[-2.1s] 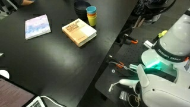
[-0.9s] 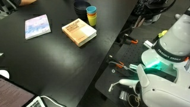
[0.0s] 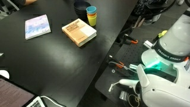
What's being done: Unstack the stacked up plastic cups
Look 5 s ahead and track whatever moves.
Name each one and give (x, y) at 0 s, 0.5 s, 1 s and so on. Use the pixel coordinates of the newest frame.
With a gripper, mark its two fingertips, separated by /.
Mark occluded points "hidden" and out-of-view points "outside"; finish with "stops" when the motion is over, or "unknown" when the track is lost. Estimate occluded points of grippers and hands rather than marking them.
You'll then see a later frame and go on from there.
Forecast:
blue plastic cup: (91, 12) (91, 12) (91, 12) (91, 12) (89, 12) (89, 11) hidden hidden hidden hidden (102, 7)
black robot gripper: outside (90, 2)/(97, 0) (89, 8)/(97, 2) (90, 10)/(95, 6) (91, 9)/(93, 8) (91, 8)/(92, 7) outside outside outside outside (104, 4)/(105, 3)

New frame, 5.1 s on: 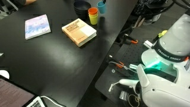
orange plastic cup: (93, 13) (93, 13) (93, 13) (93, 13) (93, 13) (93, 13) (93, 13) (93, 13) (93, 13) (92, 9) (96, 3)
yellow plastic cup: (94, 16) (94, 16) (94, 16) (94, 16) (94, 16) (94, 16) (94, 16) (93, 16) (93, 16) (92, 12) (96, 6)
black robot gripper: (104, 4)/(105, 3) (101, 5)/(106, 3) outside outside outside (90, 5)/(100, 2) (92, 10)/(100, 8) (94, 12)/(99, 11) (95, 11)/(97, 11) (95, 7)/(97, 7) outside

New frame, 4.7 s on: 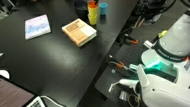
orange plastic cup: (92, 7) (98, 1) (103, 5) (104, 9) (104, 14) (104, 15) (104, 15) (104, 15) (103, 14) (104, 12) (104, 7)
yellow plastic cup: (93, 10) (98, 4) (103, 7) (104, 12) (104, 17) stops
black robot gripper: (95, 5)/(97, 4) outside (107, 1)/(109, 1) (107, 6)/(109, 6) (107, 12)/(108, 12) (105, 13)/(111, 12) (103, 12)/(112, 10) (105, 12)/(110, 10) (106, 12)/(108, 11) (107, 9)/(109, 9) (108, 4)/(110, 3)

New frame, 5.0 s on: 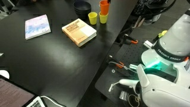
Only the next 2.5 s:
orange plastic cup: (104, 7) (109, 0) (111, 4) (111, 9) (109, 12) (109, 12)
black robot gripper: (108, 4)/(110, 3) outside outside (114, 6)/(116, 6) (111, 6)/(117, 6) (109, 4)/(118, 4)

